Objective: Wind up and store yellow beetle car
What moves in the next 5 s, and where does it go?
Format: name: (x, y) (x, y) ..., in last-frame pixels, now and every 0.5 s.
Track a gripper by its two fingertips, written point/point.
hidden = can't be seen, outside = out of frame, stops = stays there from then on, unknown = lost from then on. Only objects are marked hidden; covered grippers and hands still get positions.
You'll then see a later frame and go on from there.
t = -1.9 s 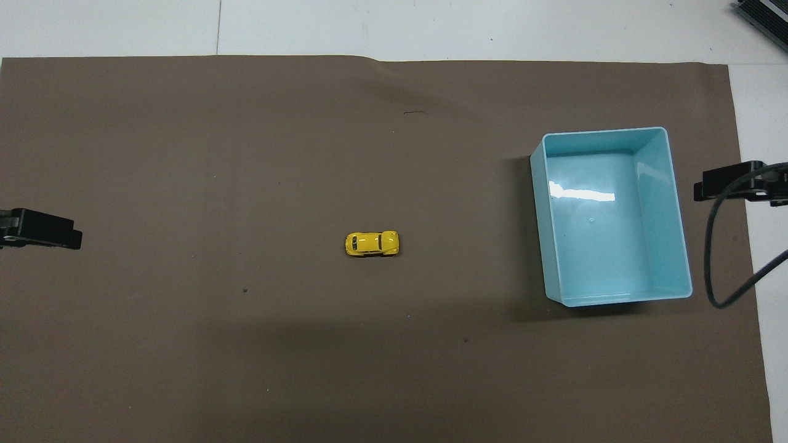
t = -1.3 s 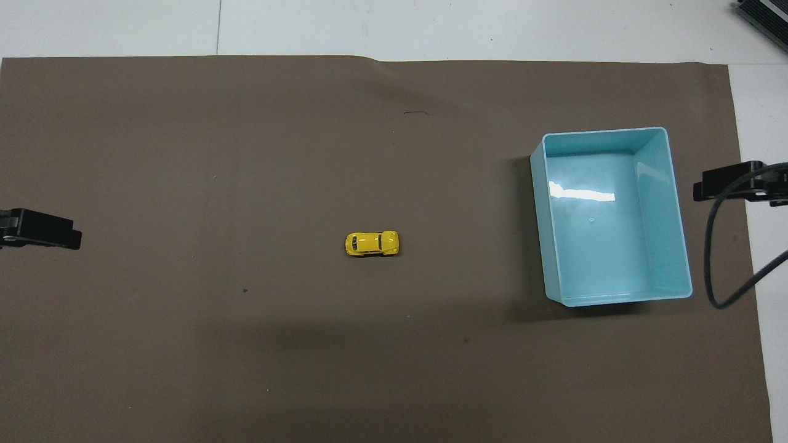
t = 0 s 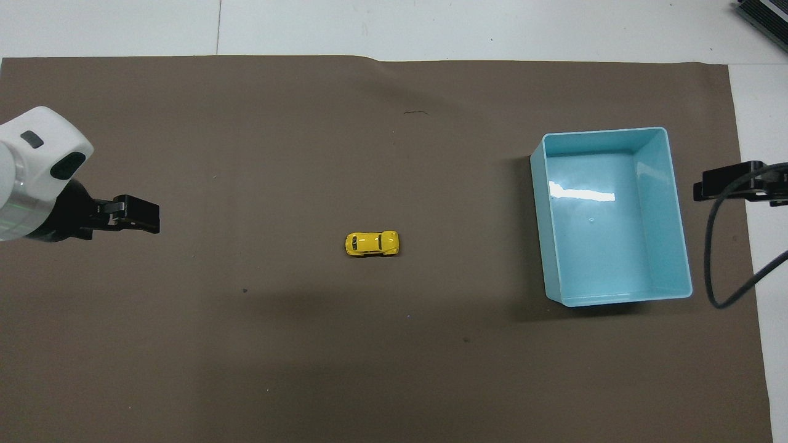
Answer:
yellow beetle toy car: (372, 244) (372, 244) (372, 244) (372, 244) (372, 244) (372, 244) (372, 244) (372, 244) (371, 244) (363, 243) (332, 239)
robot's left gripper: (152, 225)/(89, 231) (192, 210)/(133, 228) (238, 195)/(194, 232) (266, 179)/(250, 232) (320, 194)/(322, 243) (352, 206)/(359, 252) (367, 217)/(376, 261) (371, 222)/(380, 263) (369, 231)/(373, 251) (362, 231)/(365, 251) (329, 228)/(332, 248)

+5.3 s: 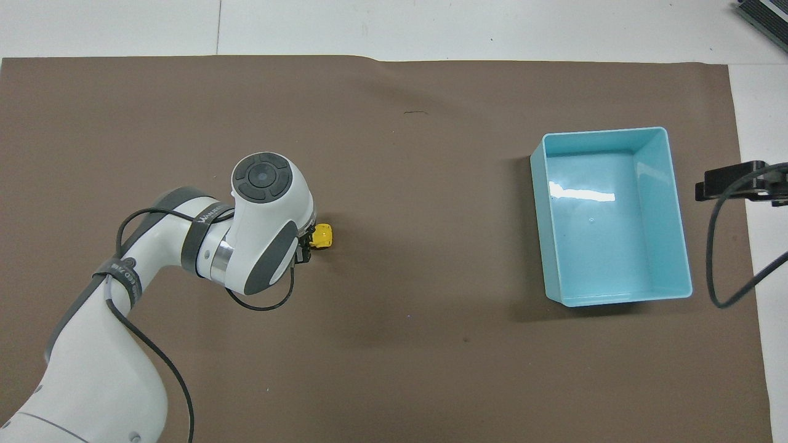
yellow beetle toy car: (307, 236) (298, 234) (369, 233) (472, 231) (510, 230) stops
robot's left gripper: (301, 225)/(303, 244) (288, 216)/(292, 246) (279, 193)/(285, 236) (275, 186)/(281, 230) (260, 159)/(256, 206) (220, 137)/(203, 188) (213, 149)/(170, 186) (190, 163)/(134, 181) (153, 195)/(91, 195) (124, 218)/(55, 215) (107, 234)/(35, 231)
robot's right gripper: (774, 197)/(702, 192) (774, 197)/(702, 192) (775, 197)/(703, 192) (775, 197)/(703, 192) (775, 197)/(703, 192) (775, 197)/(703, 192) (775, 197)/(703, 192) (775, 197)/(703, 192) (771, 202)/(700, 202) (761, 195)/(693, 212) (731, 191)/(674, 232)

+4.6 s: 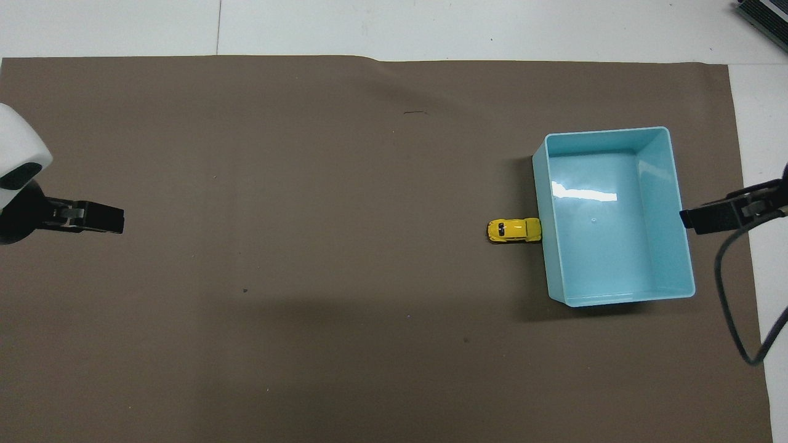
robot's left gripper: (116, 224)/(45, 221) (107, 235)/(35, 232) (102, 235)/(29, 232) (92, 228)/(16, 225) (96, 228)/(21, 224) (86, 227)/(11, 226) stops
robot's right gripper: (755, 195)/(688, 218) (720, 193)/(667, 238) (684, 190)/(649, 252) (635, 191)/(617, 263) (611, 191)/(615, 266) (596, 199)/(609, 269) (588, 197)/(602, 263) (569, 193)/(583, 253) (559, 180)/(571, 235) (547, 177)/(559, 229) (535, 182)/(545, 230)

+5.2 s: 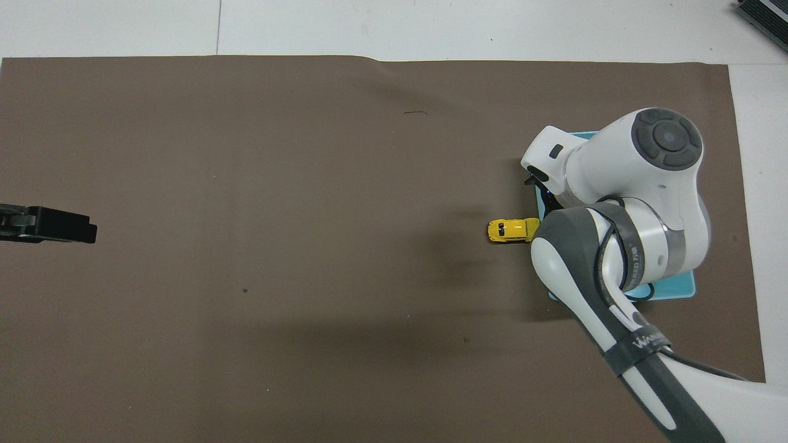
yellow beetle toy car: (515, 230) (515, 230) (515, 230) (515, 230) (515, 230) (515, 230) (515, 229) (507, 223) (502, 214) (503, 207) (512, 207)
robot's right gripper: (531, 183)/(541, 230) (520, 184)/(529, 229) (510, 193)/(519, 235) (506, 200)/(516, 242) (507, 205)/(515, 245) (509, 211)/(515, 243) (509, 217)/(513, 237) (502, 212)/(505, 232) (498, 203)/(500, 224) (498, 195)/(500, 217) (508, 195)/(510, 218)

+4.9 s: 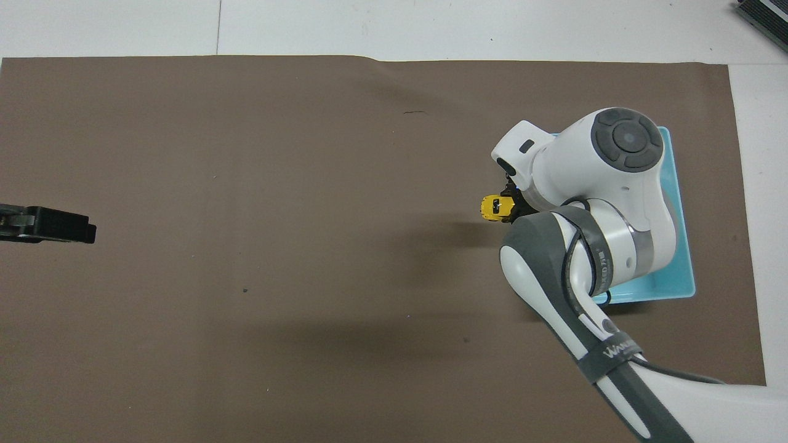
yellow beetle toy car: (510, 207) (529, 206) (563, 206) (596, 209) (610, 216) (613, 221) (608, 224) (601, 225) stops
robot's right gripper: (506, 195)/(508, 218) (526, 194)/(528, 216) (560, 194)/(564, 216) (590, 196)/(596, 218) (609, 204)/(615, 225) (608, 210)/(614, 231) (605, 213)/(610, 234) (598, 214)/(603, 234) (592, 218)/(597, 238) (592, 218)/(596, 238) (591, 209)/(600, 249)

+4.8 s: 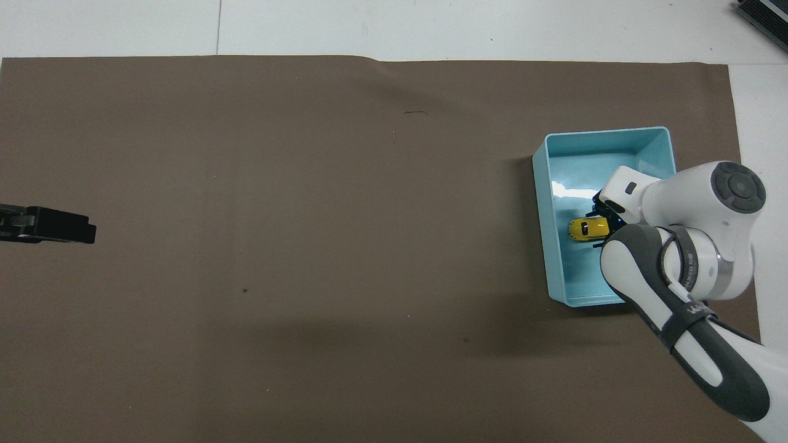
robot's right gripper: (591, 215)/(597, 243) (591, 208)/(601, 249) (594, 201)/(604, 243) (606, 192)/(617, 236) (615, 182)/(626, 228) (618, 174)/(630, 221) (631, 164)/(642, 213) (635, 150)/(645, 202) (647, 137)/(647, 195) (668, 140)/(661, 200) (681, 149)/(659, 206)

